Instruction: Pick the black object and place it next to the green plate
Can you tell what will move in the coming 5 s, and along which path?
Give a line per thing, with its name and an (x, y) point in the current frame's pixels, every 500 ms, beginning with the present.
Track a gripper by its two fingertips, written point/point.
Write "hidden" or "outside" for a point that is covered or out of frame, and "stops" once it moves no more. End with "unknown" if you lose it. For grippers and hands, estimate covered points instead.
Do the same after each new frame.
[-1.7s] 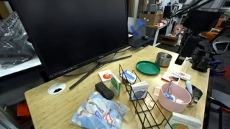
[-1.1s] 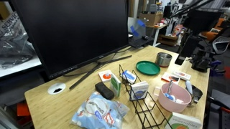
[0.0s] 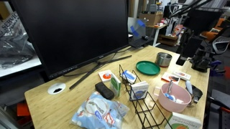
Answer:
gripper: (177, 53)/(178, 63) (177, 54)/(179, 64) (176, 56)/(180, 66) (176, 56)/(180, 66) (164, 51)/(165, 60) (144, 61)/(142, 69) (145, 62)/(142, 70) (145, 62)/(142, 70) (145, 63)/(141, 71) (138, 61)/(132, 69) (123, 63)/(117, 72)

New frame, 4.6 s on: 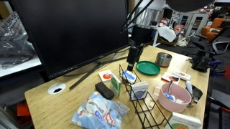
gripper: (135, 62)/(130, 70) (120, 62)/(113, 72) (114, 64)/(106, 74) (113, 65)/(105, 75) (107, 70)/(97, 81) (105, 78)/(94, 87) (107, 79)/(96, 88) (109, 82)/(99, 92) (109, 86)/(98, 96) (108, 87)/(97, 97) (104, 89)/(97, 94)

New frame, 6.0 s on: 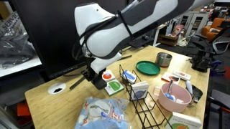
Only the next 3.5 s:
black case: (97, 80) (109, 71) (120, 62) (130, 53) (129, 53) (129, 54) (127, 57) (125, 59)
gripper: (100, 78)/(94, 83) (109, 61)/(103, 65) (130, 52)/(124, 54) (133, 52)/(126, 53) (132, 53)/(126, 53) (132, 56)/(126, 55) (129, 59)/(123, 57) (128, 61)/(123, 59)

